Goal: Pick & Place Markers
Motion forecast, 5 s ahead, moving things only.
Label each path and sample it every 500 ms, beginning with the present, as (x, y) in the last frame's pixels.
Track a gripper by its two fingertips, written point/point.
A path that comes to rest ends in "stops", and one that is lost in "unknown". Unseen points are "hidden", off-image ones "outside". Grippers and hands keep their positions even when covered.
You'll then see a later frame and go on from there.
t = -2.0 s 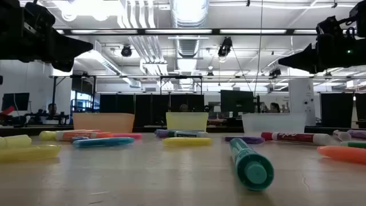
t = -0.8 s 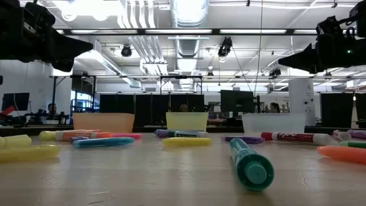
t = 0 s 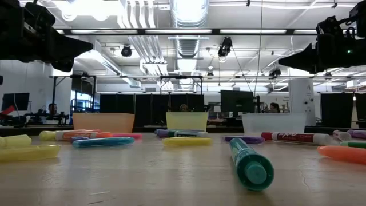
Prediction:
robot's right gripper: (279, 63)/(279, 63) (279, 63)/(279, 63) (279, 54)/(279, 54) (280, 42)/(280, 42) (271, 66)/(271, 66) (273, 89)/(273, 89) (294, 128)/(303, 129) (290, 136)/(292, 136) (264, 99)/(265, 99) (265, 113)/(266, 112) (267, 129)/(268, 128)

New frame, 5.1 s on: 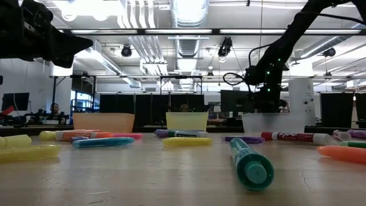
thick yellow highlighter: (55, 135) (55, 135) (55, 135) (55, 135) (55, 135) (55, 135) (55, 135) (55, 135) (55, 135) (55, 135) (45, 134)
robot's left gripper: (92, 50)/(92, 50) (92, 37)/(92, 37) (94, 36)/(94, 36) (95, 38)/(95, 38) (99, 60)/(100, 58) (97, 72)/(101, 69) (90, 95)/(95, 93) (90, 107)/(95, 106) (87, 119)/(93, 120) (89, 125)/(95, 127) (91, 135)/(94, 136)
robot's right gripper: (267, 128)/(269, 127) (268, 109)/(269, 109) (260, 96)/(260, 96) (253, 78)/(253, 78) (245, 67)/(245, 67) (244, 62)/(244, 62) (243, 61)/(243, 61) (240, 59)/(240, 59) stops

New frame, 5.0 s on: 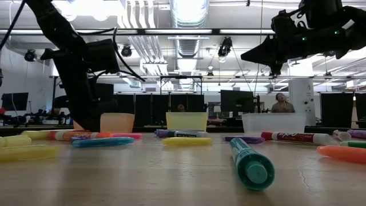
thick pink highlighter: (72, 134) (131, 87) (172, 80) (183, 103) hidden hidden hidden hidden hidden hidden hidden
red Expo marker: (296, 138) (296, 138) (296, 138) (296, 138) (296, 138) (296, 138) (296, 138) (296, 138) (296, 138) (296, 138) (281, 120)
thick yellow highlighter: (45, 134) (29, 134) (21, 133) stops
robot's left gripper: (91, 135)/(94, 136) (140, 84)/(143, 82) (176, 71)/(178, 69) (184, 97)/(187, 95) (180, 110)/(183, 108) (172, 93)/(177, 91) (155, 76)/(155, 76) (137, 92)/(137, 92) (142, 84)/(142, 84) (148, 73)/(148, 73) (148, 75)/(148, 75)
robot's right gripper: (240, 58)/(240, 58) (240, 60)/(240, 60) (240, 60)/(240, 60) (240, 60)/(240, 60) (240, 61)/(240, 61) (242, 67)/(242, 67) (243, 72)/(243, 72) (265, 89)/(265, 89) (278, 91)/(278, 95) (285, 116)/(287, 120) (282, 144)/(283, 143)

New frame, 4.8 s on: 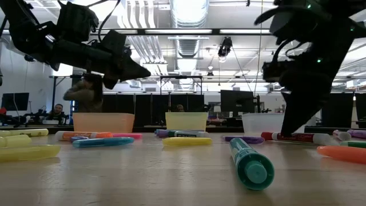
red Expo marker: (296, 138) (259, 93) (225, 51) (206, 23) (197, 27) (162, 56) (128, 86) hidden hidden hidden hidden
green Expo marker: (250, 163) (250, 163) (252, 163) (257, 163) stops
robot's left gripper: (148, 73)/(148, 73) (147, 82)/(147, 81) (168, 32)/(167, 26) (196, 11)/(195, 4) outside (171, 29)/(172, 27) (126, 80)/(127, 82) (122, 104)/(122, 106) (120, 106)/(121, 111) (127, 92)/(127, 93) (150, 63)/(150, 63)
robot's right gripper: (284, 138)/(286, 137) (269, 122)/(269, 122) (213, 26)/(213, 29) (196, 18)/(196, 22) (194, 15)/(194, 20) (195, 41)/(196, 47) (195, 46)/(196, 49) (196, 50)/(196, 52) (196, 50)/(196, 52) (200, 52)/(200, 53) (234, 77)/(234, 78)

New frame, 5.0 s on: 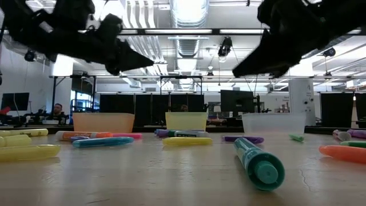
slim purple highlighter: (244, 140) (244, 140) (245, 136) (251, 125) (268, 110) (274, 112) (274, 119) hidden hidden hidden hidden
robot's left gripper: (150, 63)/(150, 63) (141, 59)/(141, 59) (141, 61)/(141, 61) (140, 69)/(140, 69) (141, 67)/(141, 67) (141, 70)/(141, 70) (137, 76)/(137, 76) (139, 75)/(139, 75) (138, 90)/(138, 90) (119, 109)/(120, 110) (86, 101)/(89, 99)
robot's right gripper: (234, 77)/(234, 78) (230, 127)/(235, 128) (240, 144)/(242, 144) (252, 118)/(253, 118) (266, 106)/(268, 106) (272, 113)/(273, 113) (269, 123)/(270, 123) (262, 111)/(264, 110) (253, 94)/(253, 94) (250, 92)/(250, 92) (249, 90)/(249, 90)

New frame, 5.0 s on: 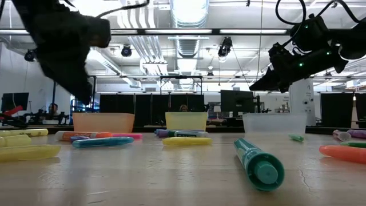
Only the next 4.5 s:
thick yellow highlighter: (5, 143) (5, 143) (3, 143) (28, 124) (76, 89) (106, 78) (121, 87) (133, 94) hidden hidden
robot's left gripper: (86, 101)/(89, 99) (31, 121)/(34, 121) (1, 139)/(3, 142) (36, 130)/(35, 131) (109, 69)/(109, 69) (111, 82)/(111, 83) (121, 91)/(120, 92) (152, 86)/(154, 85) (183, 85)/(184, 84) (183, 104)/(186, 101)
robot's right gripper: (249, 90)/(249, 90) (249, 92)/(249, 92) (249, 91)/(249, 91) (248, 90)/(248, 90) (234, 51)/(234, 51) (230, 33)/(230, 33) (233, 40)/(233, 40) (234, 46)/(234, 46) (234, 47)/(234, 47) (235, 49)/(235, 49)

